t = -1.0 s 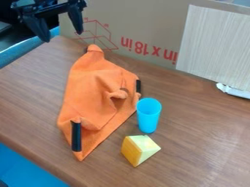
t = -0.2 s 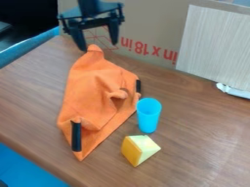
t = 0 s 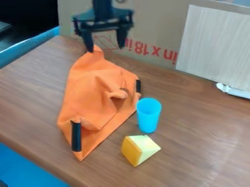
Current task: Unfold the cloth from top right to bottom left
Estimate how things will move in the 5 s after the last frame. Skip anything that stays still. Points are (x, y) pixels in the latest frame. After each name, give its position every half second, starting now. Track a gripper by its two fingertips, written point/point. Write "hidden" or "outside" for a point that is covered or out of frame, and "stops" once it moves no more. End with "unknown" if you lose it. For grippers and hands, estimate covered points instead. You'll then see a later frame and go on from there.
orange cloth with black tabs: (96, 101) (96, 101) (96, 101) (96, 101) (96, 101) (96, 101) (96, 101) (96, 101) (95, 102) (86, 101) (70, 99)
green round toy: hidden hidden hidden hidden hidden hidden hidden hidden (100, 86) (78, 81) (43, 77)
black robot gripper: (91, 52)/(121, 48) (103, 58)/(131, 58) (110, 68)/(137, 69) (114, 75)/(140, 76) (116, 83)/(141, 83) (113, 89)/(138, 89) (110, 93)/(134, 94) (114, 85)/(122, 84) (106, 68)/(110, 67) (70, 61)/(74, 60) (24, 59)/(28, 58)

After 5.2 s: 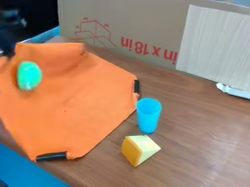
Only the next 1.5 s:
orange cloth with black tabs: (64, 98) (55, 99) (47, 101) (43, 102)
green round toy: (29, 75) (13, 84) (3, 89) (0, 90)

